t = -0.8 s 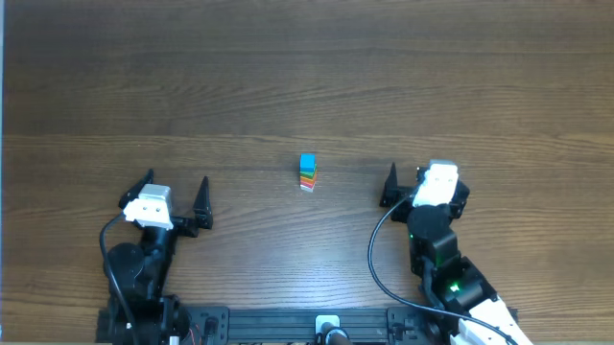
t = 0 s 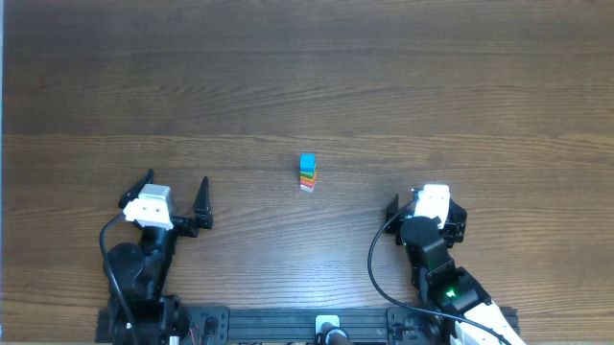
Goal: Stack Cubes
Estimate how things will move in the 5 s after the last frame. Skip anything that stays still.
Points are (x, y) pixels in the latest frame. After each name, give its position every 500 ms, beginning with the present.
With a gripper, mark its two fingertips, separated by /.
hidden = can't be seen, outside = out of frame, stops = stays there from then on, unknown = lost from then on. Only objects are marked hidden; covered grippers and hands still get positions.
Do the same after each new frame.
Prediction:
robot's right gripper: (400, 197)/(446, 199) (413, 190)/(461, 198) (455, 169)/(502, 189) (450, 169)/(498, 186) (447, 168)/(497, 183) (426, 172)/(478, 175) stops

